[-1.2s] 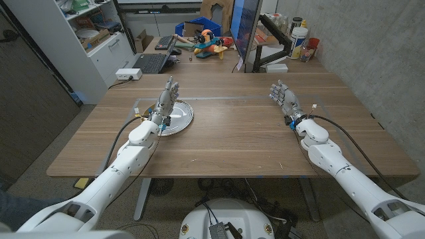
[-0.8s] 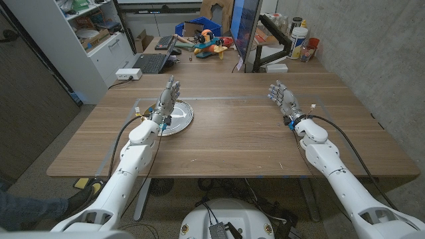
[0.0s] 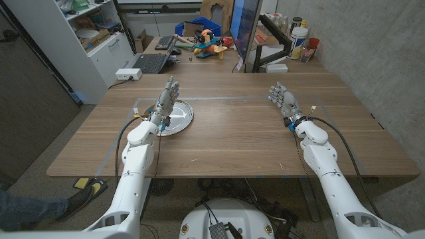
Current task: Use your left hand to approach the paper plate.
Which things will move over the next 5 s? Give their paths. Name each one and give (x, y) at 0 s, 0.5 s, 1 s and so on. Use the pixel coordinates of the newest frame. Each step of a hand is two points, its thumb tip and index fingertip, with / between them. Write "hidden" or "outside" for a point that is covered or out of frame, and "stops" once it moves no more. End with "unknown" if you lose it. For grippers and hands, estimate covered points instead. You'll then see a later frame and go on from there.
left robot hand: (172, 77)/(177, 83) (171, 76)/(177, 82) (171, 75)/(176, 80) (171, 74)/(175, 79) (171, 73)/(174, 77) (170, 73)/(173, 76) (169, 72)/(171, 75) (167, 72)/(168, 75) (166, 72)/(166, 75) (165, 73)/(164, 75) (165, 75)/(163, 76)

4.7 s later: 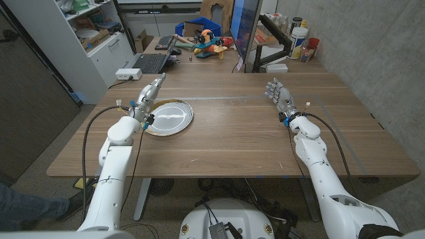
left robot hand: (165, 74)/(163, 76) (165, 75)/(163, 77) (165, 77)/(162, 78) (166, 78)/(162, 80) (167, 81)/(162, 81) (169, 85)/(163, 84) (171, 87)/(163, 85) (172, 90)/(163, 86) (175, 92)/(164, 87) (177, 96)/(166, 88) (177, 100)/(167, 92)

